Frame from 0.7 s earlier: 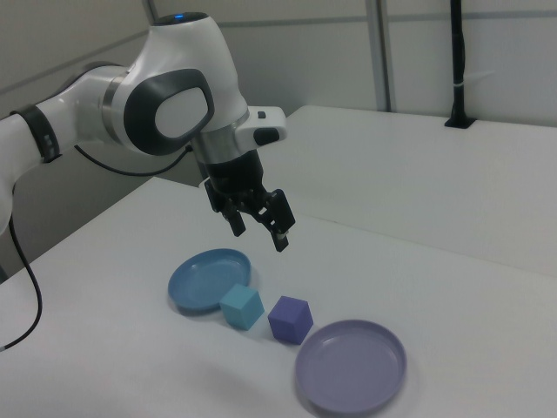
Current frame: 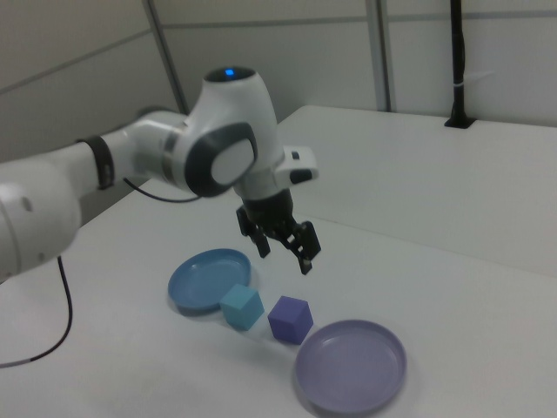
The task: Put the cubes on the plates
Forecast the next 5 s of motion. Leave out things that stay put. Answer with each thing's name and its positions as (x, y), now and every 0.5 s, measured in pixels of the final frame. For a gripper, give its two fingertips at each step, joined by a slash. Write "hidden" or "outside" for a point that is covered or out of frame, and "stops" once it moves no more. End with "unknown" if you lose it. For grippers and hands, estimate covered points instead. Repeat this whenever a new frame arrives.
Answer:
purple cube: (291, 320) (291, 320) (291, 320) (295, 320) (317, 331) (339, 342) (340, 348) (342, 355) (344, 360) stops
gripper: (306, 272)/(268, 257) (311, 305)/(274, 295) (310, 322)/(273, 315) (306, 324)/(282, 319) (312, 310)/(290, 304) (346, 340)/(323, 330) (355, 350)/(328, 338) (319, 304)/(283, 293) (265, 298)/(230, 292) (248, 308)/(213, 303) (248, 312)/(224, 306)

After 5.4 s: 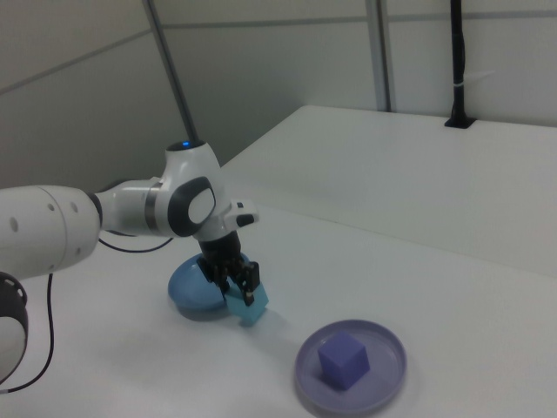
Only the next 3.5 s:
light blue cube: (246, 300) (214, 260) (217, 276) stops
gripper: (249, 303)/(230, 298) (217, 265)/(199, 261) (220, 280)/(201, 275) (220, 249)/(191, 242) (226, 246)/(199, 237) (231, 266)/(198, 254) (237, 268)/(201, 250) (239, 265)/(202, 248)

